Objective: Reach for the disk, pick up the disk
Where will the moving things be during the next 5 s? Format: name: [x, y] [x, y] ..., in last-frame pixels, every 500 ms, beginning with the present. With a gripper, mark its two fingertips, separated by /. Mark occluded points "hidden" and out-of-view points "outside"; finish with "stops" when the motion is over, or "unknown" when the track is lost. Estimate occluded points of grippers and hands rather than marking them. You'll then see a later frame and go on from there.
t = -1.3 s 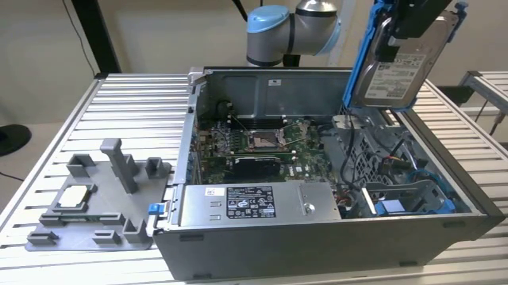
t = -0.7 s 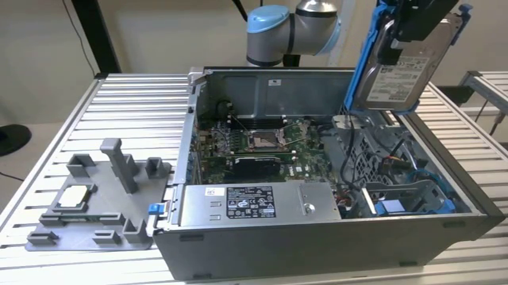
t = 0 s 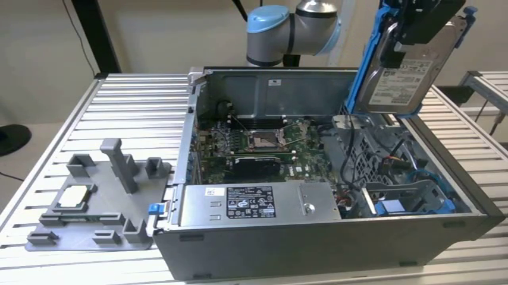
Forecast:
hard disk in blue caddy: [406, 62] [409, 65] [413, 69] [419, 76] [424, 83] [430, 91] [437, 99] [443, 108] [446, 113] stops
gripper: [390, 60]/[390, 60] [392, 62]/[392, 62] [394, 65]/[394, 65] [398, 70]/[398, 70] [405, 79]/[405, 79] [413, 91]/[413, 91] [420, 102]/[420, 102] [426, 111]/[426, 111] [429, 116]/[429, 116] stops

